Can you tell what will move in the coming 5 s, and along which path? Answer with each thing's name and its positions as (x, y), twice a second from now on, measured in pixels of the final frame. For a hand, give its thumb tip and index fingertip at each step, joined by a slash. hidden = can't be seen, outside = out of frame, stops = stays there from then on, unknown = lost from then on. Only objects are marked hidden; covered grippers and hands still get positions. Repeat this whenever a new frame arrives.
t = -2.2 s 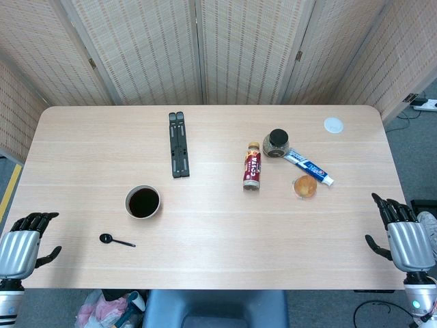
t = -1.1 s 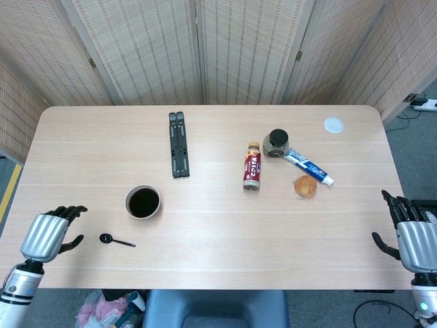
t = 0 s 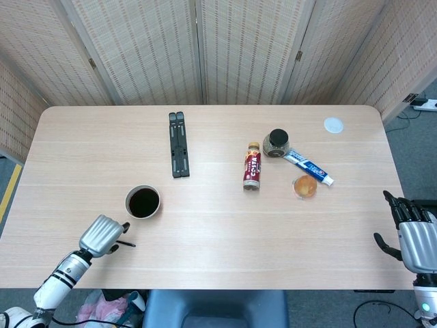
small black spoon: (117, 241) (117, 241) (117, 241) (117, 241) (117, 241) (117, 240) (117, 240) (118, 239) (119, 237) (118, 236) (116, 227)
left robot hand: (117, 246)/(125, 232) (119, 247)/(126, 234) (122, 245)/(128, 236) (126, 244)/(132, 239) (126, 244)/(131, 239) (126, 245)/(131, 240) (126, 245)/(131, 240) (126, 244)/(132, 240) (127, 243)/(132, 238) (127, 242)/(130, 238) (126, 232)/(127, 228)

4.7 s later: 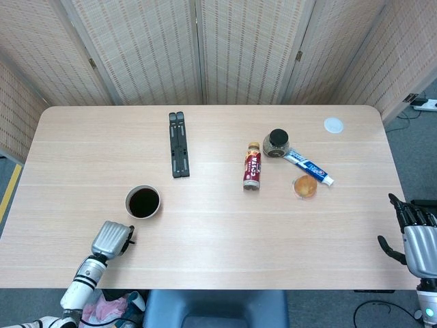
small black spoon: (117, 236) (115, 221) (126, 207) (141, 204) (145, 202) (146, 205) (149, 201) (147, 206) (148, 202) (144, 202) (150, 205)
left robot hand: (128, 242)/(129, 238) (125, 225)/(126, 221) (137, 210)/(138, 206) (151, 205)/(152, 201) (154, 202)/(155, 198) (155, 206)/(156, 202) (158, 202)/(159, 198) (155, 207)/(156, 203) (157, 203)/(158, 199) (153, 203)/(154, 199) (159, 206)/(160, 202)
right robot hand: (379, 236)/(390, 194) (379, 236)/(390, 193) (382, 235)/(393, 193) (388, 237)/(401, 195) (390, 238)/(405, 196) (390, 238)/(405, 196) (394, 240)/(411, 198) (392, 239)/(408, 198) (394, 240)/(410, 198) stops

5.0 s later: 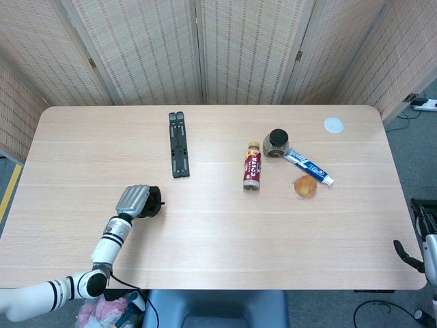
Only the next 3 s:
small black spoon: (150, 205) (143, 199) (150, 208) (149, 201) (146, 205) (150, 200) (150, 202)
left robot hand: (159, 206)/(160, 202) (153, 199)/(154, 195) (159, 210)/(160, 206) (158, 202)/(159, 197) (155, 205)/(156, 201) (158, 199)/(159, 192) (154, 202)/(156, 180)

